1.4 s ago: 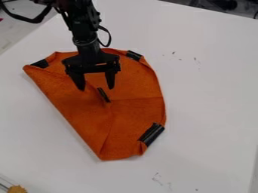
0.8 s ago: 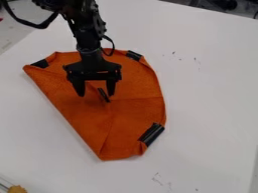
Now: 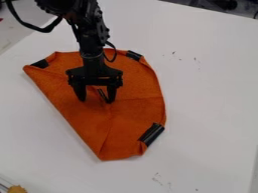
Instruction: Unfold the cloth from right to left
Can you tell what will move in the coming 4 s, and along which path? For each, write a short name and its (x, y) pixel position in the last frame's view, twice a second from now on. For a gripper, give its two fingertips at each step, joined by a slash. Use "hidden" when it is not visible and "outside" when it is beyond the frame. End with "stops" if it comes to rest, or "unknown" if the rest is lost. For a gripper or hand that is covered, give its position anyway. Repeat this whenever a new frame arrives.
orange cloth with black tape: (106, 95) (106, 95) (106, 94) (105, 95) (99, 95) (87, 103) (85, 106) (82, 109) (81, 110)
black robot gripper: (83, 101)/(111, 102) (93, 101)/(110, 103) (103, 101)/(109, 105) (92, 101)/(96, 104) (52, 97)/(57, 100) (27, 120)/(32, 122) (23, 134)/(30, 135) (4, 147)/(23, 142) (0, 141)/(7, 134)

